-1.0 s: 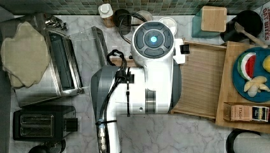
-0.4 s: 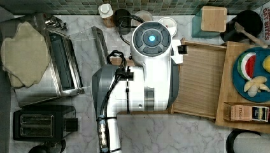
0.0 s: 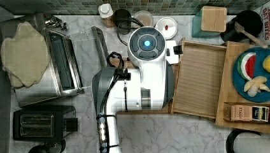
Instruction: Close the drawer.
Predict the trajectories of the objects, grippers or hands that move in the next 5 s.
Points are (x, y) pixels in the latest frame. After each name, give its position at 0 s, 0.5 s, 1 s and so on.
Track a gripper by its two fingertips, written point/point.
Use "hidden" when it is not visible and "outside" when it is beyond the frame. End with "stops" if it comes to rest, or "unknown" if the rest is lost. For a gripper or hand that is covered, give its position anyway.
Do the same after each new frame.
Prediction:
wooden drawer with black handle: (199, 79) (199, 79) (199, 79) (199, 79) (199, 79) (199, 79) (200, 80) (202, 80) (209, 81) (224, 83) (238, 85)
gripper: (148, 66)/(144, 64) (149, 61)/(145, 59) (148, 69)/(145, 68) (152, 66)/(149, 65) (162, 68)/(159, 66) (166, 73)/(163, 71) (164, 77)/(161, 76) (167, 78)/(164, 77) (175, 80)/(172, 79) (190, 82)/(186, 81) (205, 85)/(202, 83)

